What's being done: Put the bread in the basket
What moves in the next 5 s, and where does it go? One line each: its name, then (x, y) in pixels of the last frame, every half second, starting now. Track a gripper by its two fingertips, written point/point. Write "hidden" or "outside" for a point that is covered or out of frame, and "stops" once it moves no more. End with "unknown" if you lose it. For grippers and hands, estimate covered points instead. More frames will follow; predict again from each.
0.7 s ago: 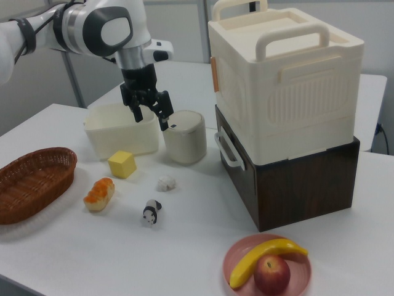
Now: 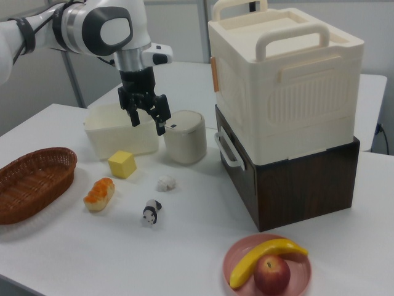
bread roll: (100, 194) (100, 194) (100, 194) (100, 194) (100, 194) (99, 193) (98, 193) (95, 190) (91, 187) (67, 181) (44, 176)
robot gripper: (136, 125)/(161, 134) (132, 130)/(158, 139) (128, 136)/(155, 144) (123, 141)/(152, 148) (102, 153)/(132, 157) (95, 170)/(124, 173) (90, 188)/(118, 191) (87, 190)/(108, 194) (84, 188)/(97, 193) (58, 177)/(75, 181) (32, 165)/(53, 169)

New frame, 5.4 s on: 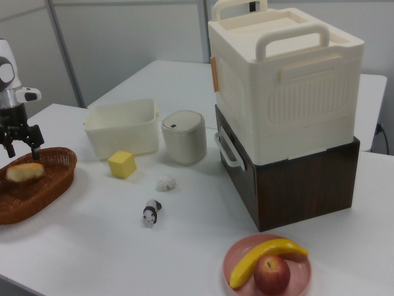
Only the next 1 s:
bread roll: (25, 172) (24, 176) (24, 180)
robot gripper: (12, 157)/(36, 160) (58, 142)/(82, 148) (105, 128)/(129, 136)

